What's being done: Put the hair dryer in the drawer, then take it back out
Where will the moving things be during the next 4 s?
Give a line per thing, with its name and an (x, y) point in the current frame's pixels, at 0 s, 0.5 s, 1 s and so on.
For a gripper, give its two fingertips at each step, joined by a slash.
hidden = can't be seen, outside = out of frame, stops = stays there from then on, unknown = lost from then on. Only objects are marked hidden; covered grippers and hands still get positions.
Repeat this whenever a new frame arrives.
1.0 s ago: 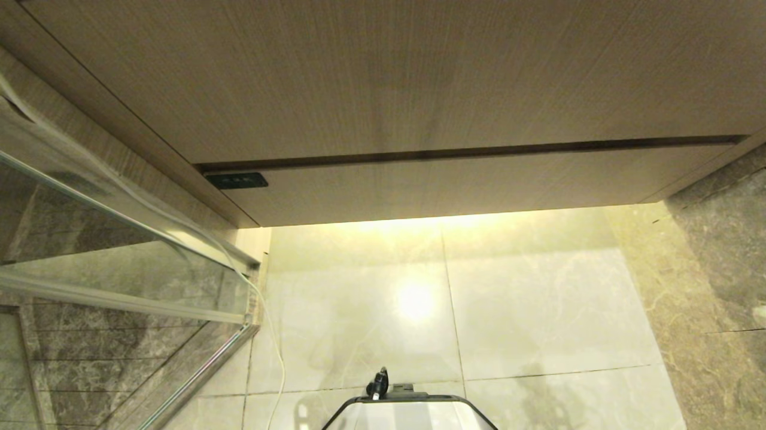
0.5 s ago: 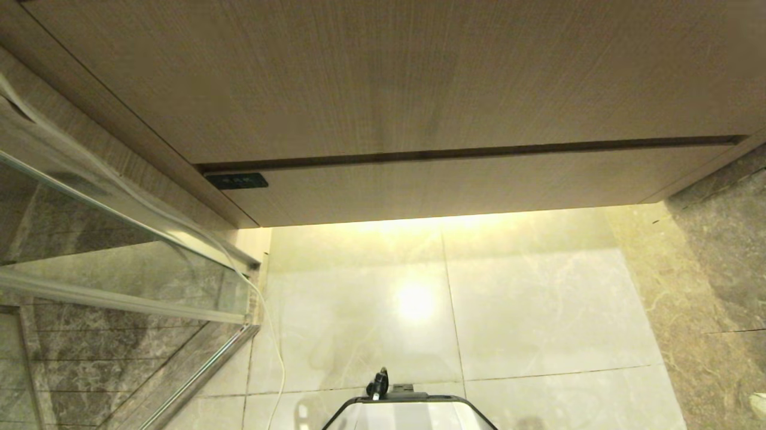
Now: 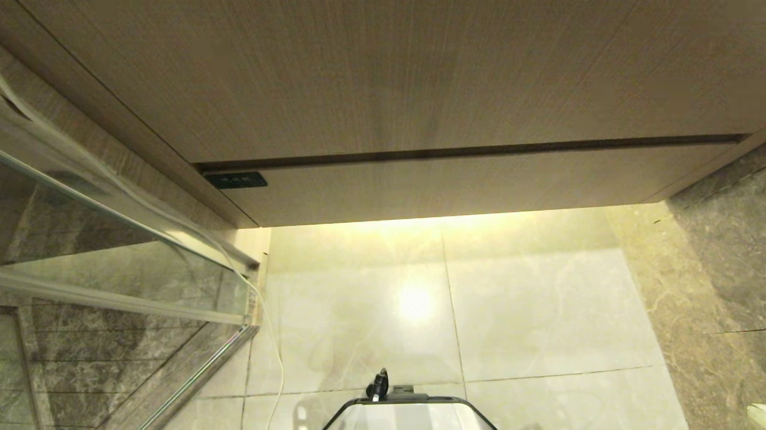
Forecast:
robot's right gripper: (759, 420)/(761, 418) (755, 418)/(757, 416) outside/(742, 429) outside outside stops

